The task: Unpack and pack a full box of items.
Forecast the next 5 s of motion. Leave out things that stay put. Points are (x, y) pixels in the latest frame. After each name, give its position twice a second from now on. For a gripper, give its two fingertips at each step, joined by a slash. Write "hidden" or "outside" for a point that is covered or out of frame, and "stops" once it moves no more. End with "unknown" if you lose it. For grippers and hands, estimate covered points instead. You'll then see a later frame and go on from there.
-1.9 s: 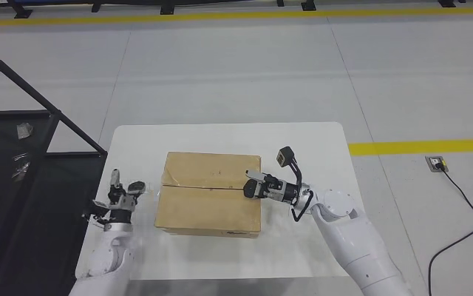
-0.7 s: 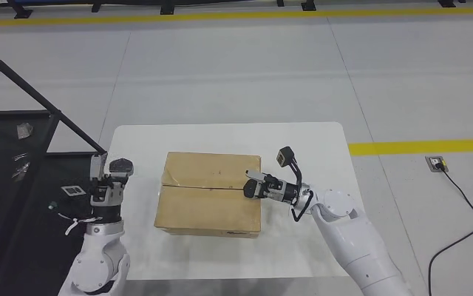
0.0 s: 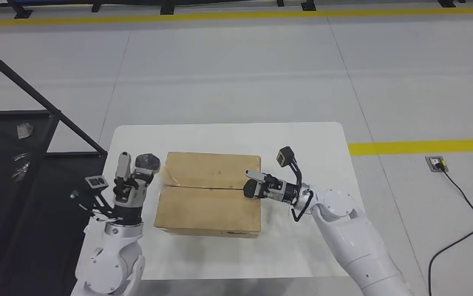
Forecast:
clear tape strip: (154, 172) (167, 170) (176, 172) (187, 177) (197, 181) (204, 184) (208, 185) stops
robot's left gripper: (151, 156)/(123, 156) (173, 154)/(152, 152) (188, 154)/(168, 152) (210, 158)/(199, 154) (227, 165)/(224, 160) (241, 167)/(243, 159) (251, 169)/(254, 161) (257, 168)/(260, 159) (224, 155)/(210, 156) (102, 174)/(66, 171) (144, 186)/(122, 176)
robot's right gripper: (248, 171)/(245, 187) (251, 176)/(246, 188) (274, 182)/(262, 189) (293, 191)/(276, 197) (300, 194)/(282, 201) (310, 199)/(289, 204) (310, 197)/(289, 203) (312, 197)/(291, 203) (306, 194)/(284, 197) (291, 175)/(272, 185) (255, 167)/(245, 186)

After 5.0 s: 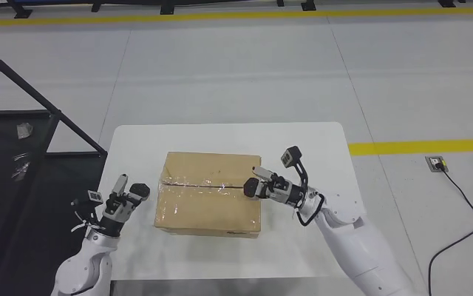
brown cardboard box: (209, 194) (214, 195) (220, 195) stops
robot's left gripper: (144, 186)/(122, 176) (160, 191)/(142, 181) (166, 193)/(148, 183) (153, 193)/(131, 182) (146, 194)/(121, 183) (146, 195)/(122, 184) (147, 195)/(123, 183) (147, 194)/(123, 182) (151, 192)/(128, 180) stops
robot's right gripper: (255, 167)/(245, 186) (245, 167)/(242, 187) (224, 167)/(230, 186) (200, 165)/(211, 184) (182, 164)/(194, 183) (169, 164)/(181, 185) (160, 173)/(173, 193) (174, 170)/(186, 190) (199, 167)/(207, 185) (238, 165)/(240, 184) (267, 161)/(263, 182)

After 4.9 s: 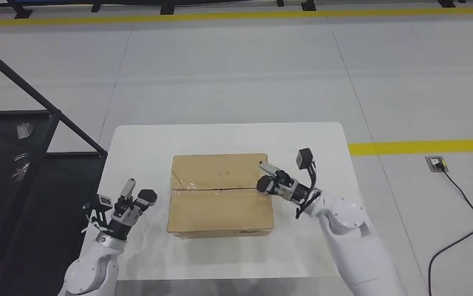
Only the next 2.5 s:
robot's left gripper: (152, 192)/(130, 180) (153, 193)/(132, 181) (154, 194)/(133, 182) (153, 193)/(131, 181) (142, 188)/(117, 178) (141, 188)/(115, 178)
robot's right gripper: (262, 161)/(259, 182) (281, 162)/(273, 182) (270, 167)/(266, 187) (267, 166)/(266, 188) (300, 151)/(286, 171) (306, 150)/(290, 169)

